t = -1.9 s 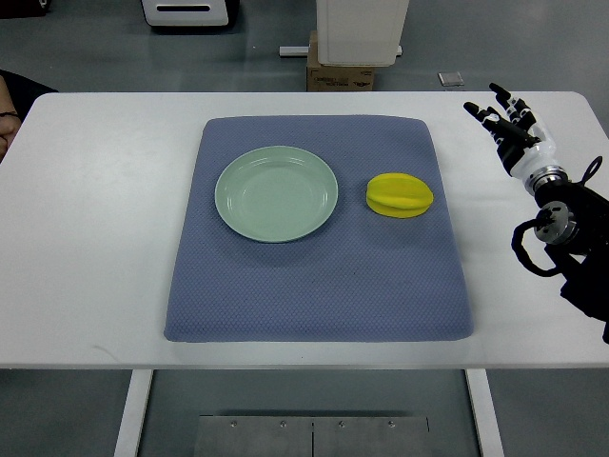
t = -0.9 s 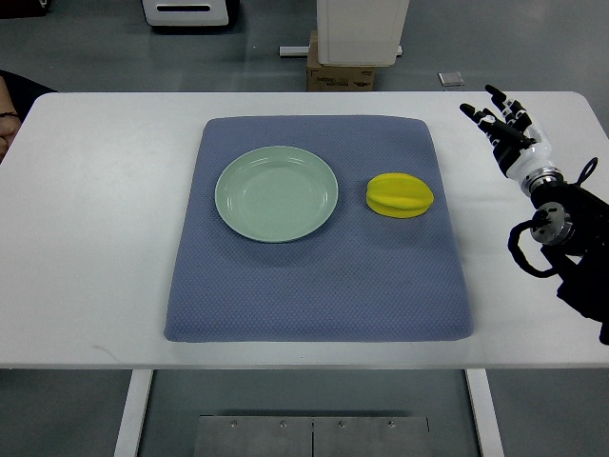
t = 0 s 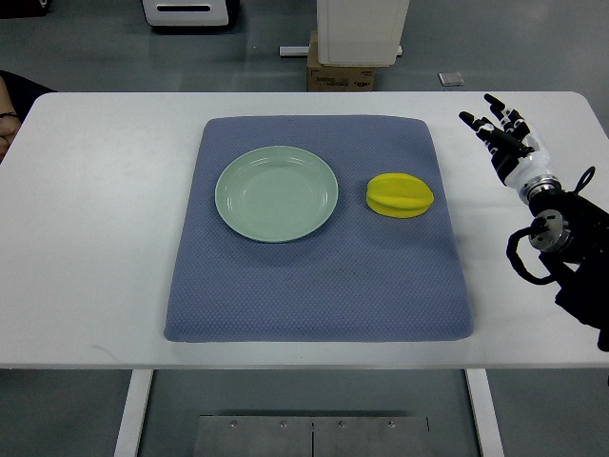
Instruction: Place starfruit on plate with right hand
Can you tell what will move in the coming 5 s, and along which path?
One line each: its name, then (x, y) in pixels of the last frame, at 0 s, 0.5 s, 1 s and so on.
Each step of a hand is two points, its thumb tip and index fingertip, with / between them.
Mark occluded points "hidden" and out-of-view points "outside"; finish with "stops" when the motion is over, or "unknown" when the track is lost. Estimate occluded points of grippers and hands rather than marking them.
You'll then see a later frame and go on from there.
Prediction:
yellow starfruit: (400, 195) (400, 195) (400, 195) (400, 195) (400, 195) (400, 195) (400, 195) (400, 195) (401, 197) (399, 194) (392, 182)
black and white robot hand: (461, 114)/(485, 95) (449, 118)/(472, 98) (424, 127)/(440, 94) (399, 136)/(408, 89) (387, 159)/(390, 104) (396, 203)/(391, 148) (400, 227)/(390, 174) (397, 222)/(387, 172) (395, 215)/(386, 171) (393, 205)/(386, 171) (386, 192)/(379, 158)

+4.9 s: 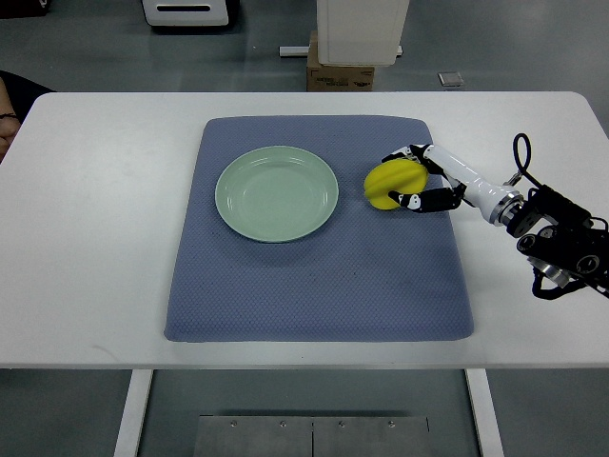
yellow starfruit: (396, 184) (377, 175) (358, 166) (339, 157) (316, 161) (296, 168) (290, 180) (290, 185) stops
black and white robot hand: (389, 194)/(383, 160) (370, 185)/(364, 151) (351, 175)/(346, 142) (332, 166)/(328, 132) (309, 169)/(306, 137) (291, 176)/(290, 142) (295, 182)/(295, 141) (309, 164)/(315, 119) (341, 141)/(357, 94) (371, 138)/(390, 92) (391, 138)/(413, 95)

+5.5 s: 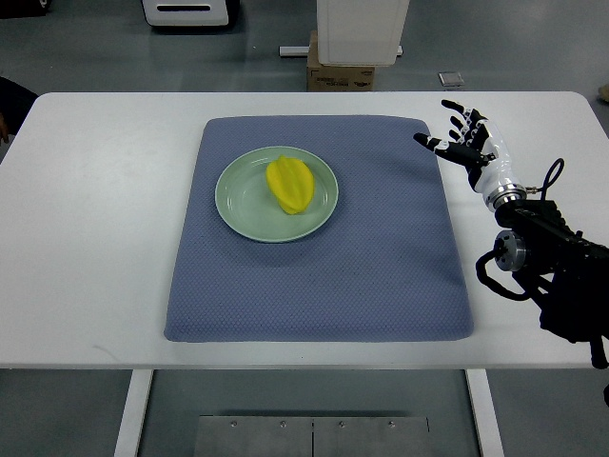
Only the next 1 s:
black and white robot hand: (415, 136)/(442, 102) (410, 140)/(437, 106) (413, 149)/(438, 124)

